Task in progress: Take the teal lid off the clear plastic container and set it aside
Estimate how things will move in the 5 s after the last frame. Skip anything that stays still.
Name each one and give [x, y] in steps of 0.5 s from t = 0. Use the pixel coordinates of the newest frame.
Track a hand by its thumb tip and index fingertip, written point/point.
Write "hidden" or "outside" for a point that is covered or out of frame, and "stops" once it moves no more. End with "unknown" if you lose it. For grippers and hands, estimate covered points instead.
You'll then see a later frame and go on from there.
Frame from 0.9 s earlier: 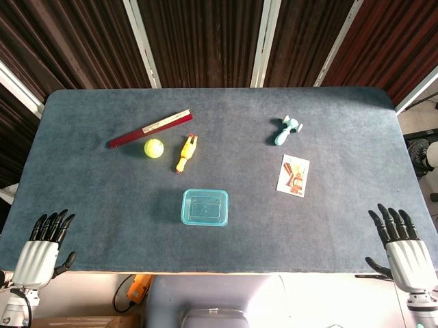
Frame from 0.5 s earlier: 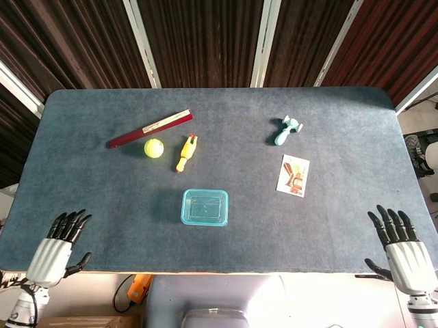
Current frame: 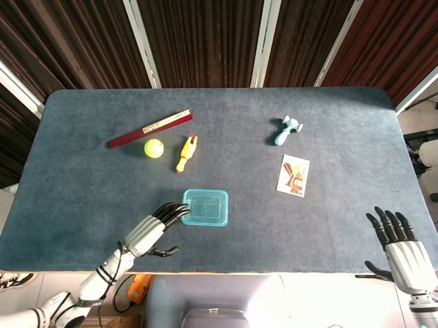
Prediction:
teal plastic lid: [205, 207] [205, 207] [205, 207] [205, 207] [207, 208] [211, 212] [218, 217] stops
clear plastic container: [205, 208] [205, 208] [205, 208] [205, 207] [207, 208] [211, 213] [218, 217] stops
left robot hand: [178, 248]/[190, 211] [191, 230]/[203, 195] [194, 228]/[209, 193] [196, 226]/[211, 191] [197, 226]/[212, 190] [202, 231]/[217, 194] [209, 235]/[224, 199] [209, 235]/[224, 198] stops
right robot hand: [365, 262]/[366, 214] [365, 264]/[365, 216] [367, 265]/[367, 216] [367, 265]/[368, 216] [367, 265]/[367, 216] [354, 259]/[348, 211] [295, 240]/[280, 210] [255, 236]/[248, 221] [241, 236]/[235, 225] [234, 238]/[229, 228] [233, 237]/[229, 228]

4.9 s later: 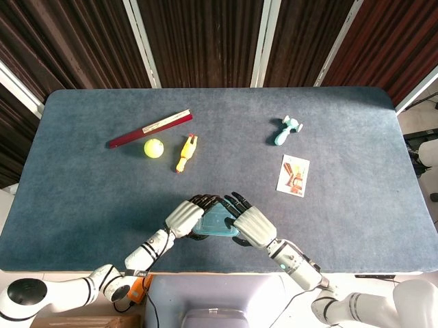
teal plastic lid: [216, 217] [216, 218] [216, 218] [217, 218] [216, 218] [220, 211] [226, 202] [256, 186] [281, 182] [281, 203] [285, 211]
clear plastic container: [216, 218] [216, 219] [215, 219] [215, 220] [215, 222] [222, 223] [222, 225] stops
left robot hand: [208, 236]/[220, 199] [208, 236]/[221, 199] [208, 237]/[222, 200] [207, 238]/[223, 201] [207, 240]/[224, 203] [208, 234]/[225, 200] [201, 224]/[215, 190] [161, 222]/[170, 188] [120, 226]/[124, 191] [101, 233]/[102, 198] [86, 244]/[87, 209]
right robot hand: [233, 238]/[229, 228] [234, 237]/[231, 227] [234, 235]/[230, 224] [233, 233]/[228, 222] [230, 230]/[226, 221] [229, 222]/[227, 215] [235, 210]/[232, 204] [264, 192]/[262, 185] [287, 186]/[282, 175] [292, 212]/[276, 190] [327, 240]/[310, 201]

